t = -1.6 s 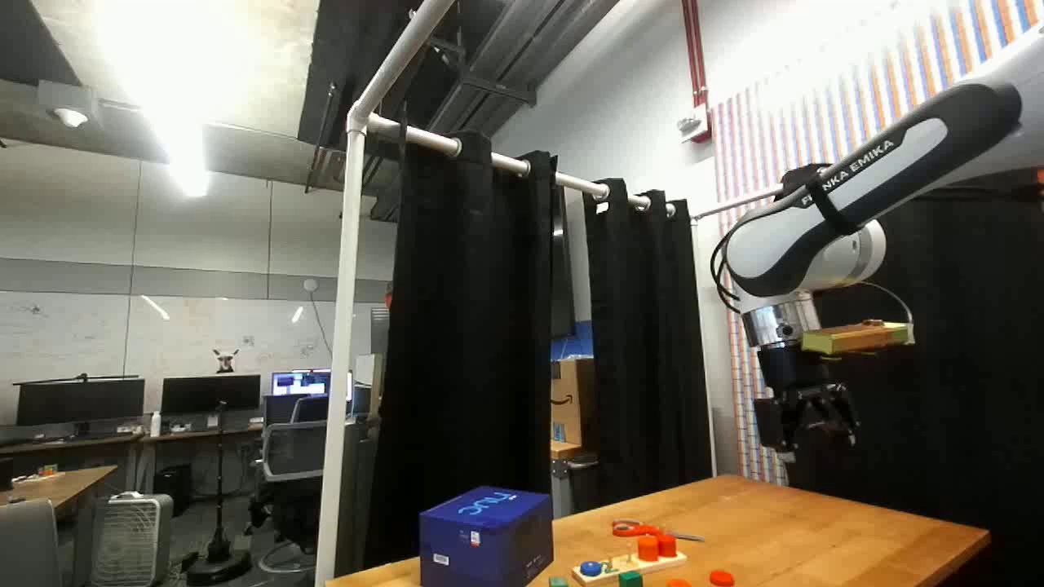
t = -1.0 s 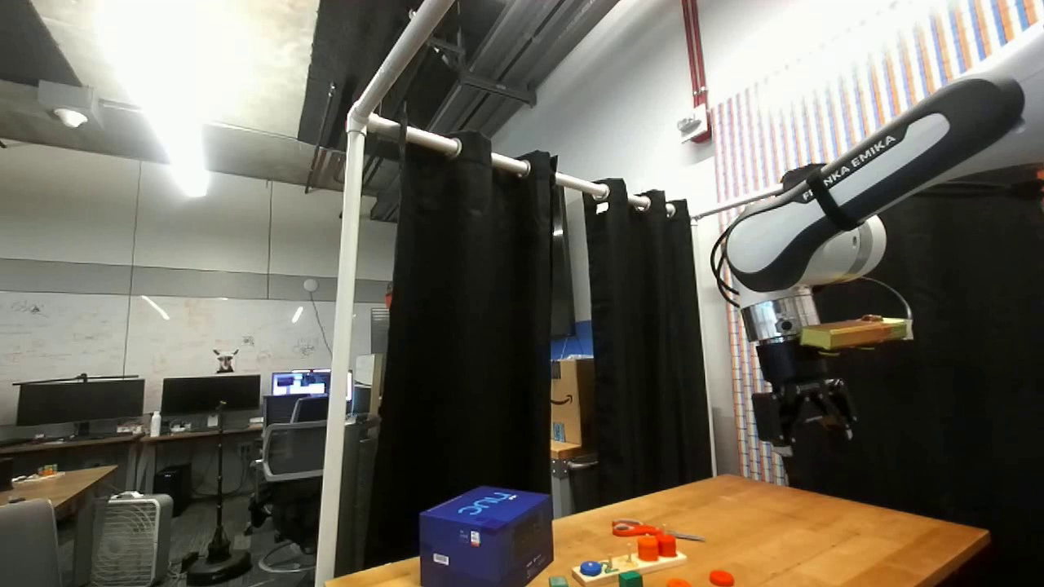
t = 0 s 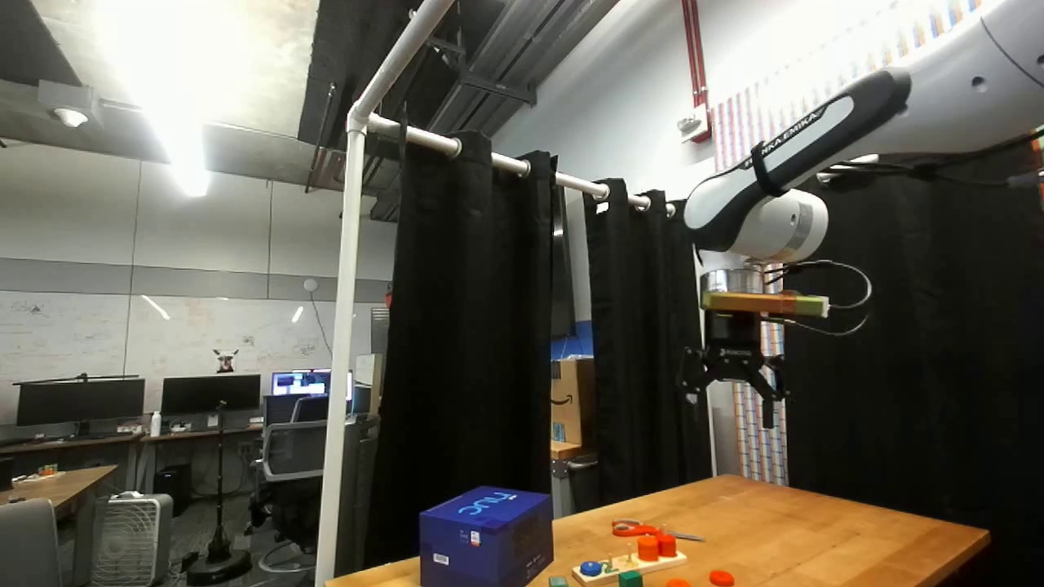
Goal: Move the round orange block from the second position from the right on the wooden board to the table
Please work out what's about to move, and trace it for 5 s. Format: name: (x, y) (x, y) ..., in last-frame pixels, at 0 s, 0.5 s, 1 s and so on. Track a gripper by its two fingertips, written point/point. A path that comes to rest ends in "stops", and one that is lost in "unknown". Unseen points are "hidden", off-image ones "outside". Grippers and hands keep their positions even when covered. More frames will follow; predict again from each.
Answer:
gripper: (768, 428)/(704, 423) (704, 415)/(648, 405) (683, 449)/(639, 437) (657, 476)/(631, 464) (647, 509)/(628, 497) (660, 532)/(642, 520) (659, 535)/(643, 523) (653, 540)/(638, 528) (653, 542)/(638, 530) (649, 542)/(635, 528) (654, 549)/(641, 533)

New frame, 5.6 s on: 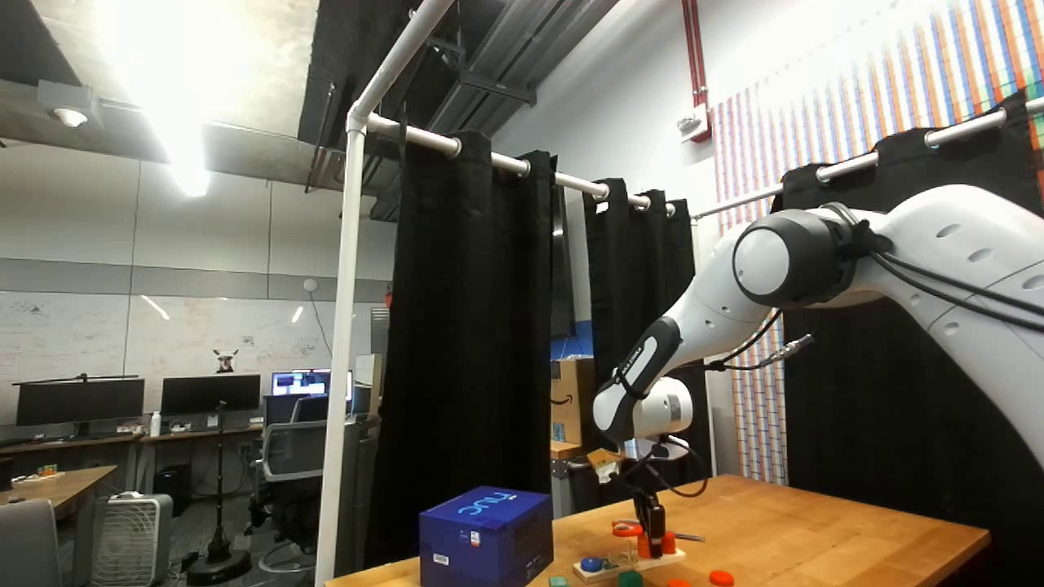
round orange block: (648, 540) (648, 540) (649, 540) (649, 539) (649, 538) (649, 532) (650, 514) (668, 515) (698, 550) (718, 579) hidden
gripper: (657, 555)/(650, 546) (659, 553)/(652, 545) (662, 550)/(648, 533) (661, 549)/(648, 532) (659, 548)/(652, 539) (658, 542)/(652, 534) (660, 520)/(653, 511) (678, 518)/(669, 510) (714, 561)/(702, 552) outside outside

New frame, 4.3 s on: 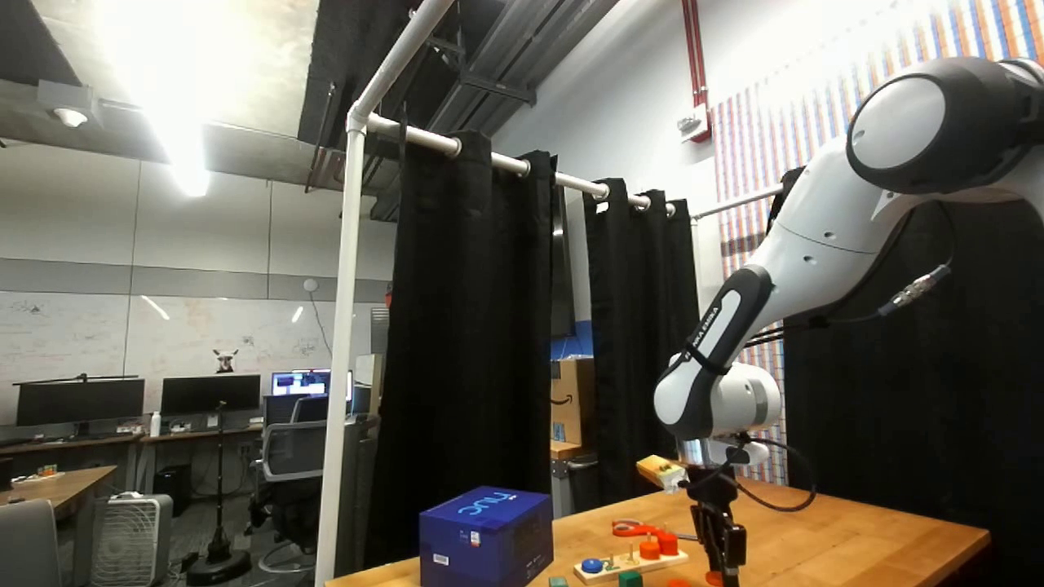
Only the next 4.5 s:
gripper: outside/(719, 578) outside outside outside (773, 575)/(733, 552) (774, 494)/(714, 483) (778, 452)/(704, 452) (765, 434)/(692, 443) (782, 427)/(723, 445) (828, 422)/(782, 433)

